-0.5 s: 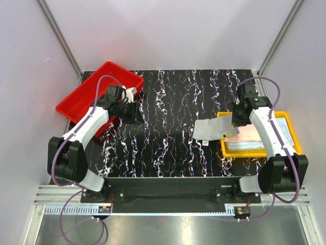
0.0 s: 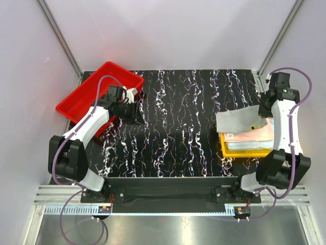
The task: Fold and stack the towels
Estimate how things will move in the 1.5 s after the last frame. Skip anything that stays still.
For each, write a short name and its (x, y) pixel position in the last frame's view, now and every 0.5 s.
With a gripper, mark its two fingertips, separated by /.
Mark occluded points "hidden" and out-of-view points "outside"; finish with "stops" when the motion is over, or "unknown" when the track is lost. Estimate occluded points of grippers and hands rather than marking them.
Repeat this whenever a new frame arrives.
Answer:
grey folded towel: (241, 120) (246, 121) stops
robot's left gripper: (141, 124)/(144, 123) (141, 124)/(144, 124) (142, 116)/(146, 116) (133, 96)/(146, 98)
robot's right gripper: (264, 116)/(264, 116) (268, 117)/(272, 118) (257, 97)/(275, 104) (216, 97)/(228, 103)

